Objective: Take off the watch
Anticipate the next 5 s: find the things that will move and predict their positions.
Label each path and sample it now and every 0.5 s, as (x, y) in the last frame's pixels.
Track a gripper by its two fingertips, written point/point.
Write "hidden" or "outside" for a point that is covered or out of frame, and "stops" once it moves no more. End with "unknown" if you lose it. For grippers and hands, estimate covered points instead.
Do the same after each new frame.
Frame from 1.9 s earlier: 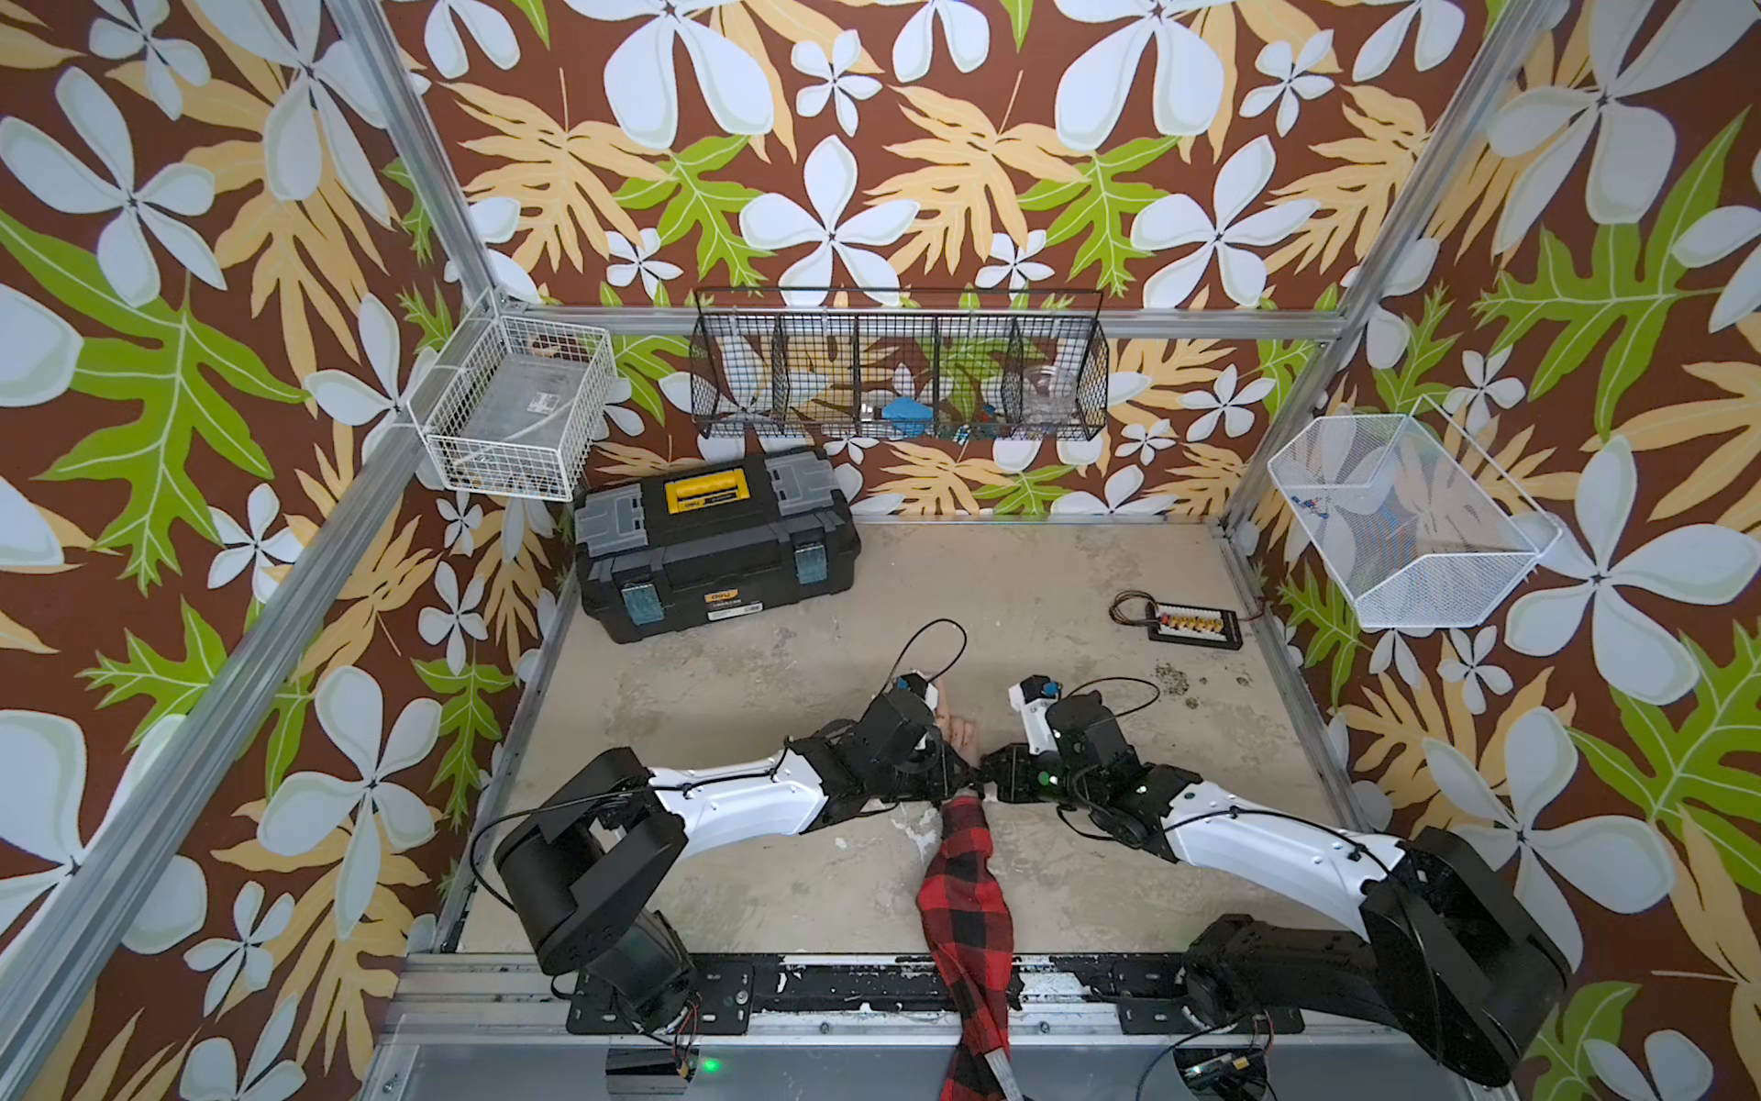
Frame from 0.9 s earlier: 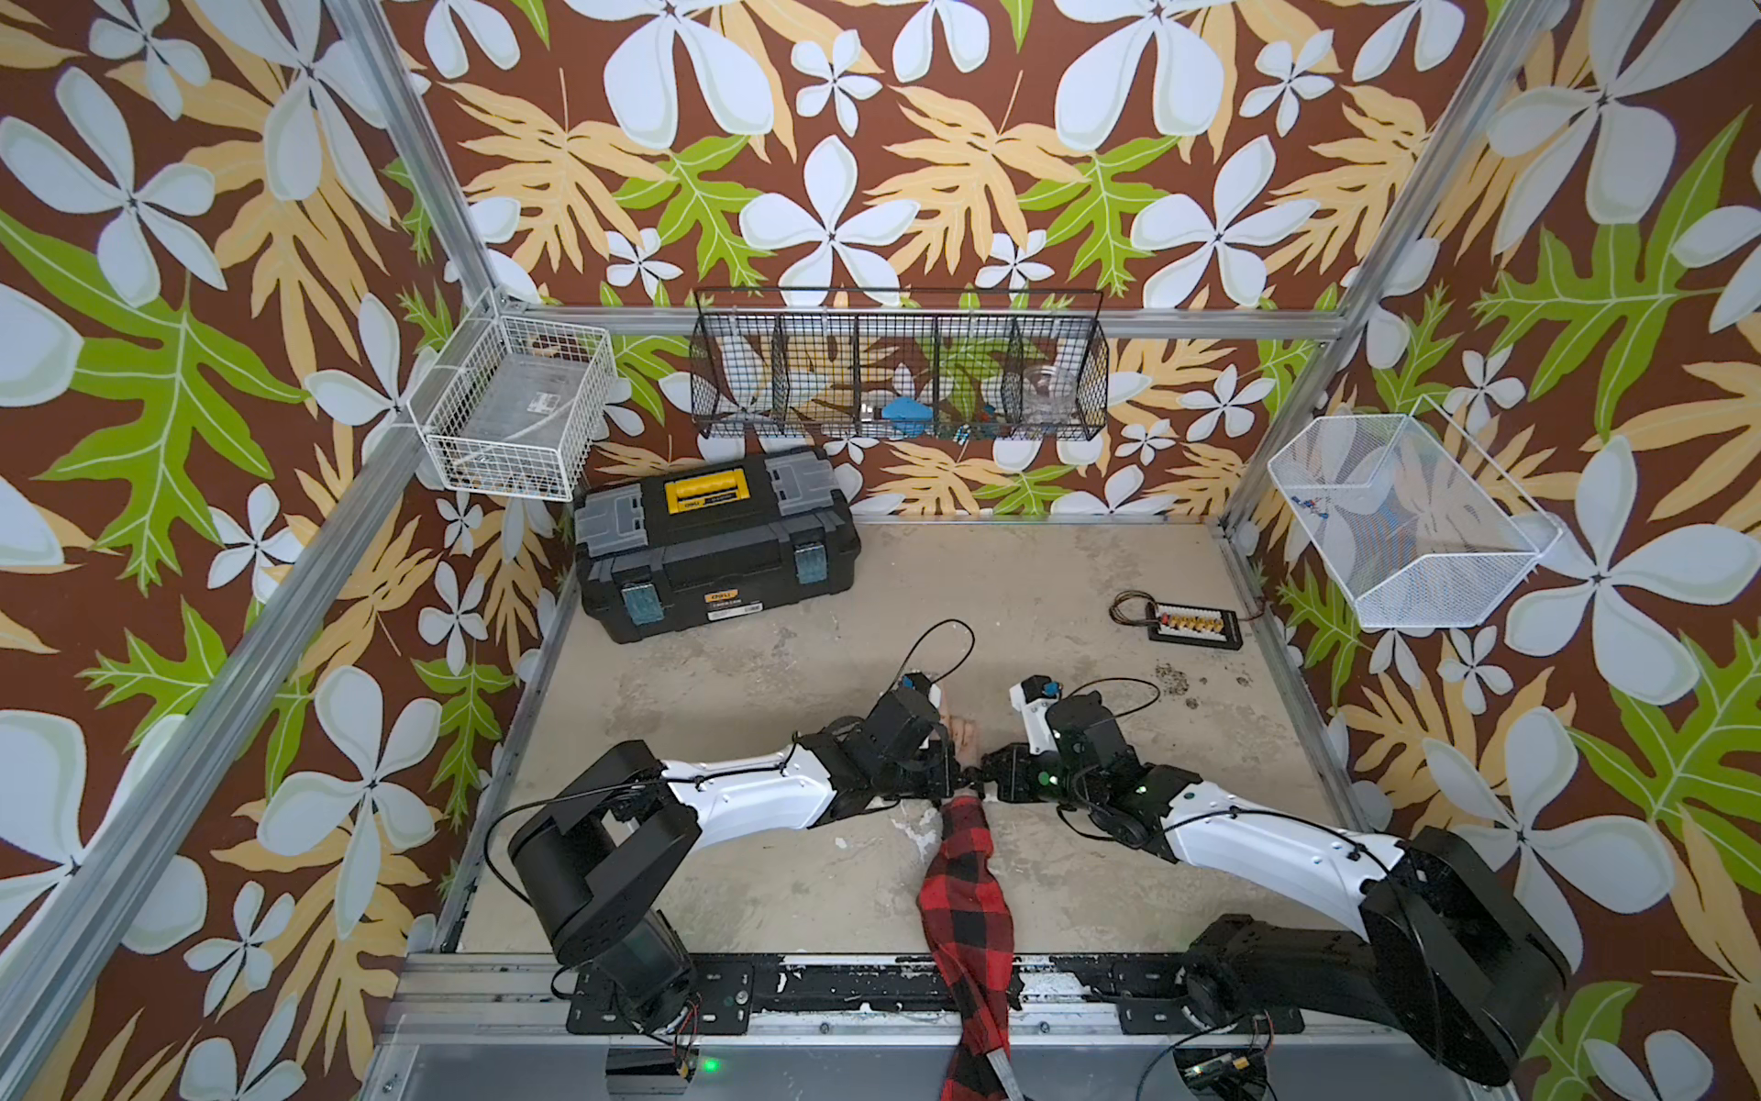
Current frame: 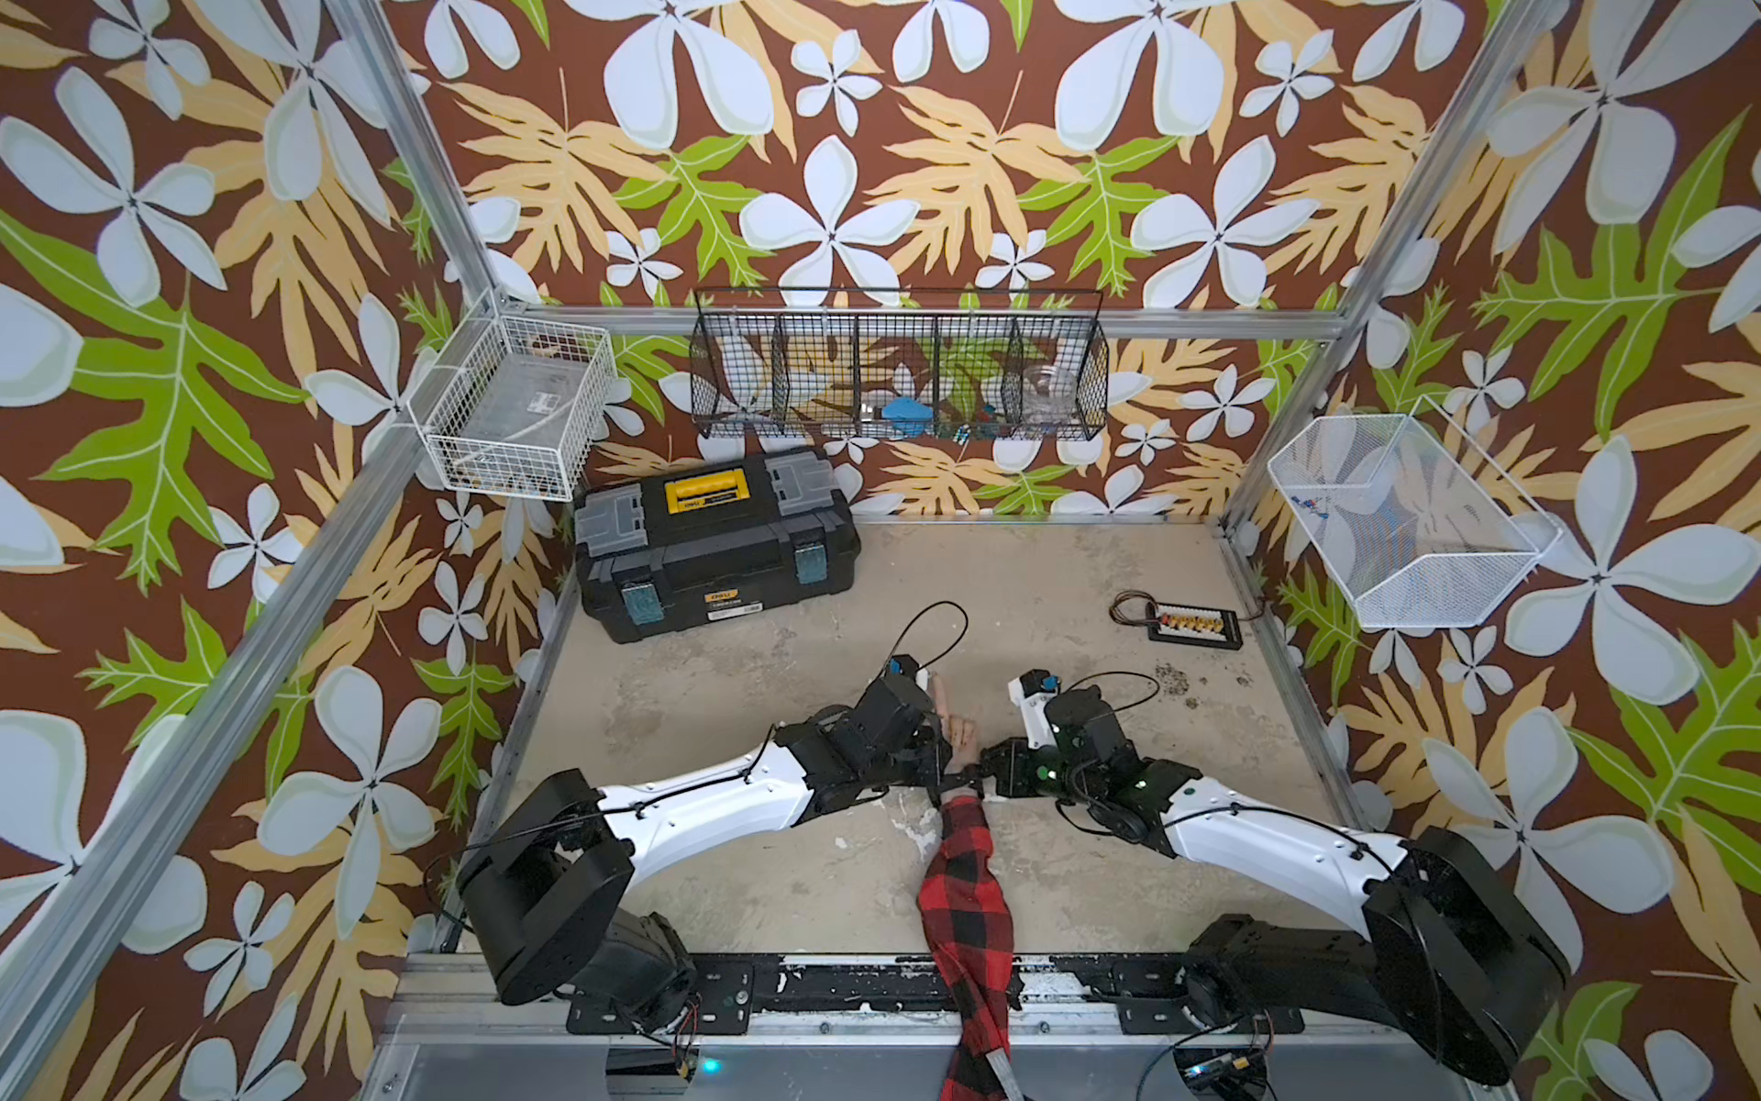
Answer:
robot's left gripper: (934, 753)/(951, 754) (892, 792)/(908, 791) (906, 793)/(922, 792) (908, 790)/(925, 789) (906, 761)/(925, 761) (918, 725)/(936, 731) (941, 735)/(957, 753) (951, 741)/(961, 768) (963, 757)/(969, 785) (962, 767)/(967, 795) (969, 775)/(973, 793)
robot's right gripper: (980, 758)/(981, 758) (966, 741)/(984, 740) (944, 754)/(966, 754) (930, 768)/(960, 768) (951, 757)/(976, 756) (965, 780)/(976, 779) (999, 744)/(1013, 745) (1012, 746)/(1025, 747) stops

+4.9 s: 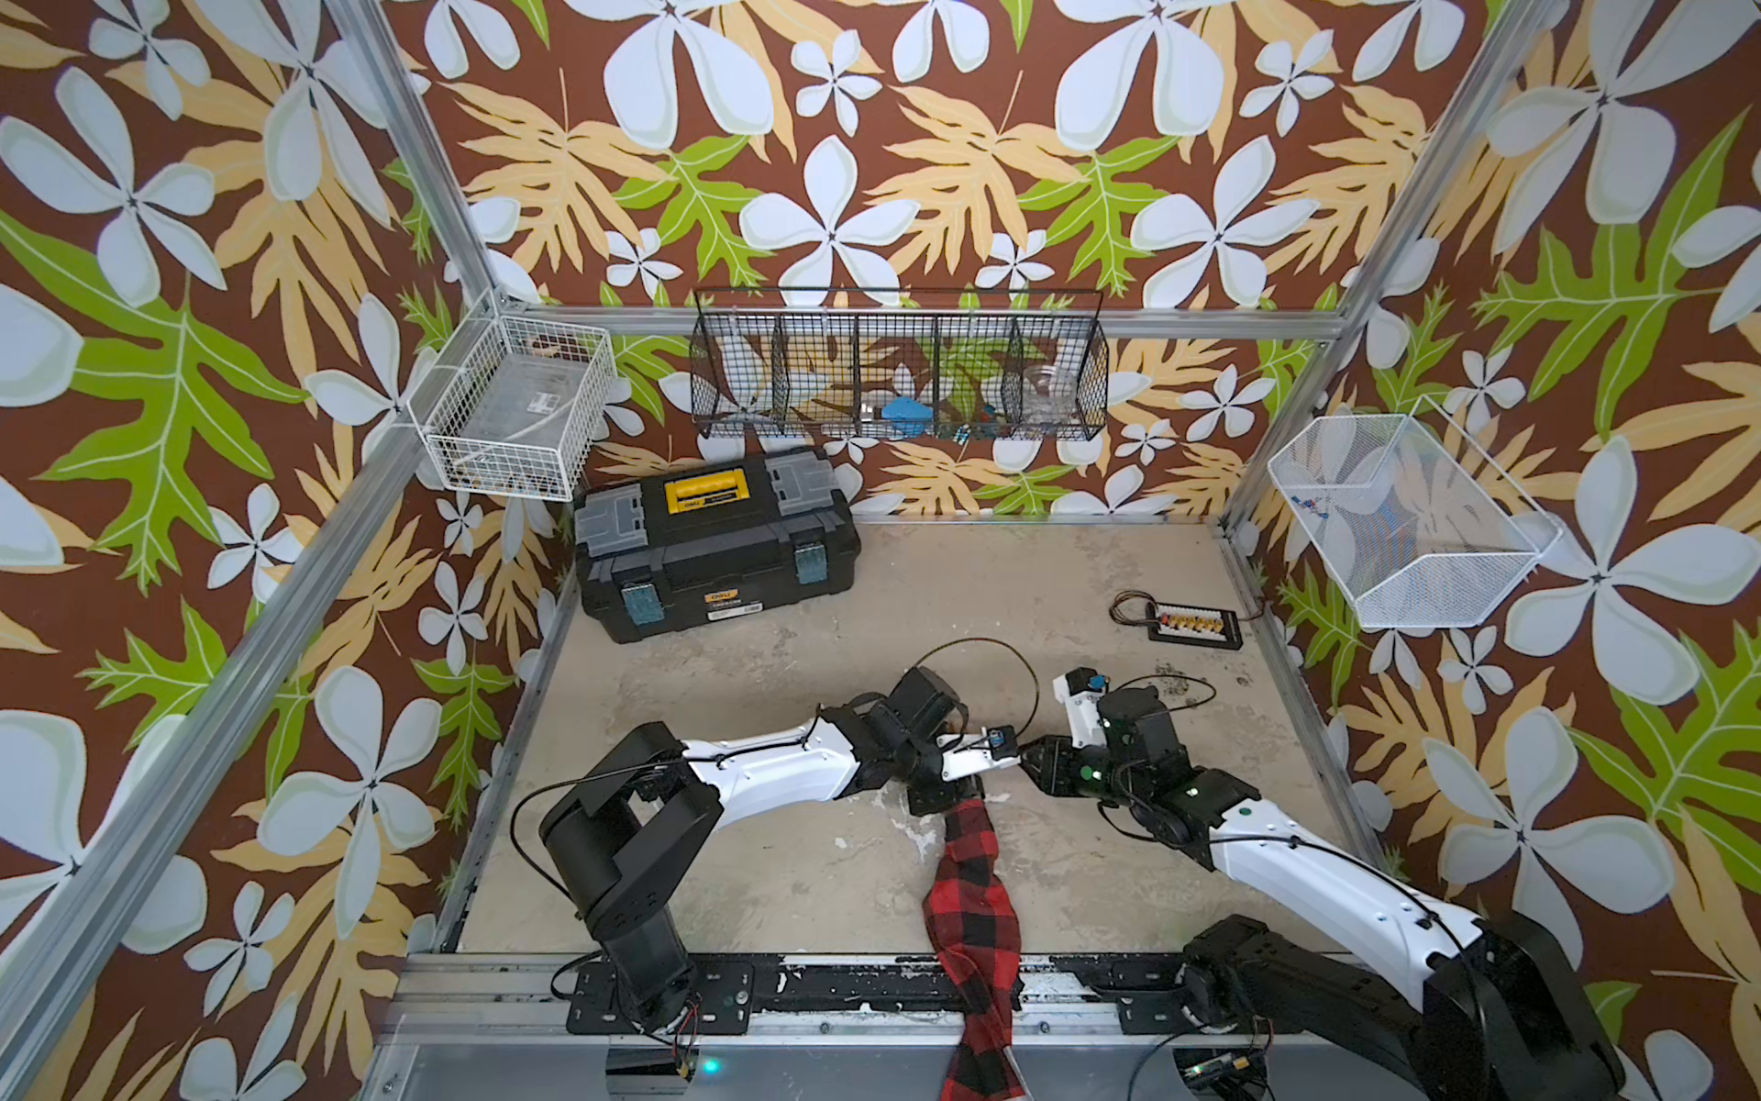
robot's right gripper: (1013, 754)/(1026, 755) (1008, 763)/(1021, 762) (1005, 787)/(1019, 779) (991, 778)/(1006, 764) (972, 792)/(985, 777) (962, 784)/(974, 770) stops

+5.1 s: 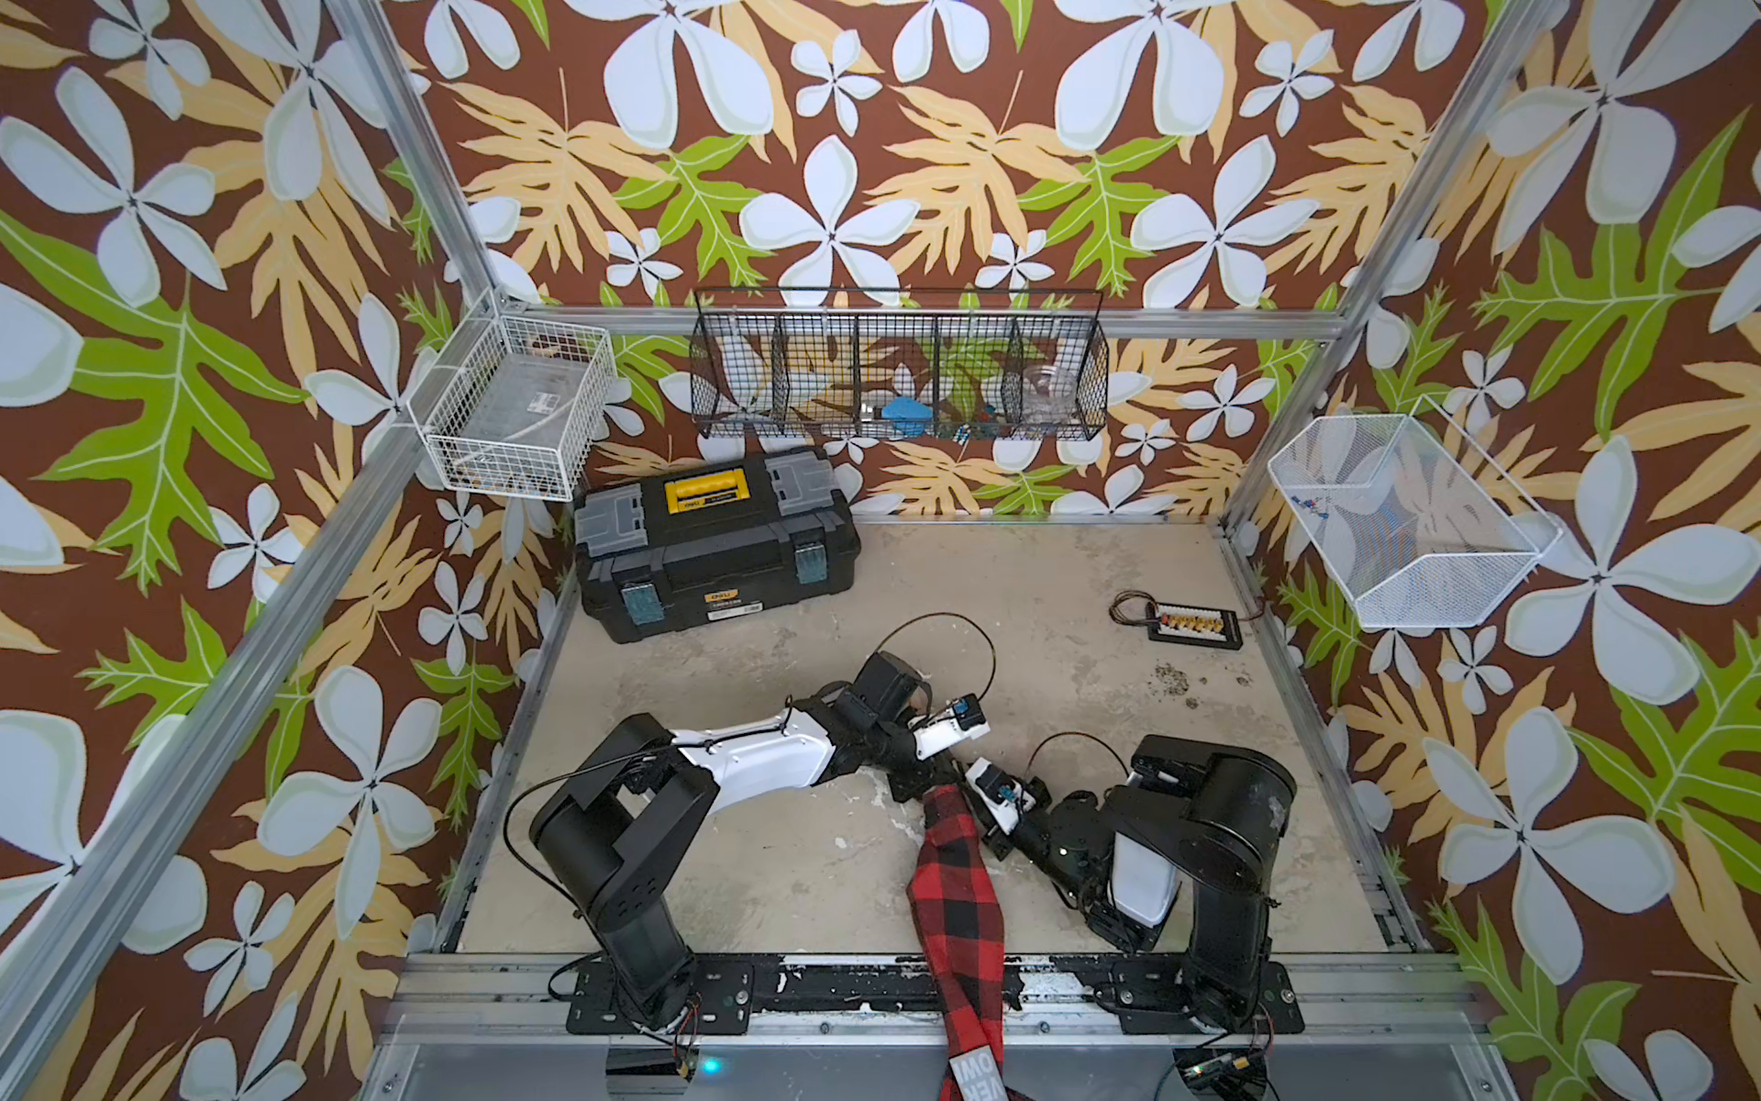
robot's left gripper: (955, 768)/(959, 782) (957, 767)/(962, 781) (946, 767)/(950, 781) (930, 768)/(936, 783) (912, 772)/(918, 787) (898, 781)/(904, 796) (902, 754)/(917, 779) (888, 721)/(913, 735) (899, 737)/(930, 736) (907, 757)/(934, 755) (918, 766)/(923, 765)
robot's right gripper: (958, 783)/(969, 769) (965, 775)/(966, 773) (965, 777)/(966, 776) (966, 777)/(967, 776) (967, 776)/(967, 775) (978, 770)/(979, 769) (975, 756)/(995, 742) (973, 724)/(1000, 708) (977, 747)/(1011, 735) (951, 788)/(992, 774) (926, 795)/(975, 778)

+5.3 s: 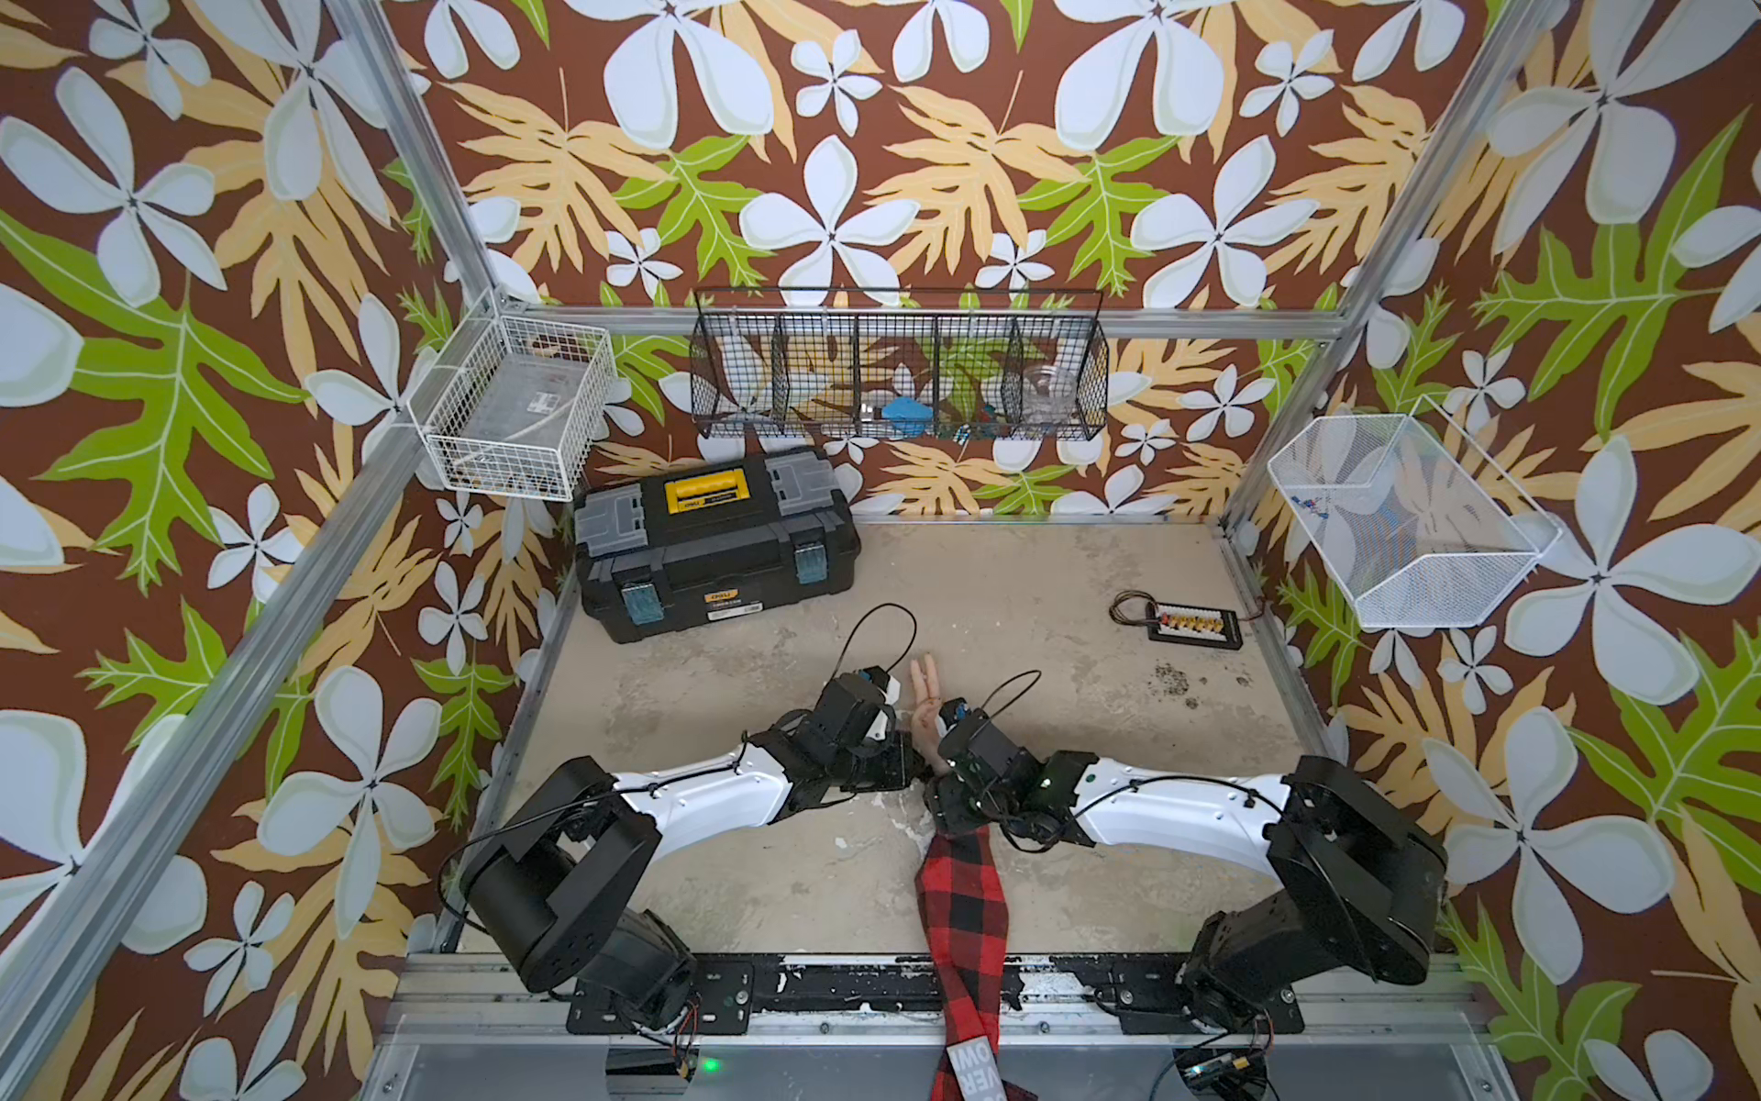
black wristwatch: (930, 760) (925, 760) (896, 751) (880, 746) (853, 742) (841, 740) stops
mannequin arm in red plaid sleeve: (960, 873) (976, 873) (995, 870) stops
robot's left gripper: (921, 765)/(925, 765) (910, 754)/(913, 754) (850, 741)/(853, 741) (830, 730)/(840, 731) (809, 723)/(815, 723) (792, 715)/(814, 717) (754, 681)/(816, 684) (685, 685)/(756, 666) (628, 725)/(697, 698) (620, 703)/(687, 674) (648, 691)/(717, 676)
robot's right gripper: (927, 799)/(971, 783) (943, 789)/(966, 781) (963, 782)/(988, 775) (978, 788)/(1002, 782) (983, 790)/(1007, 785) (969, 780)/(1012, 771) (990, 726)/(1051, 716) (1066, 673)/(1135, 672) (1118, 681)/(1189, 687) (1120, 662)/(1190, 667) (1109, 666)/(1178, 664)

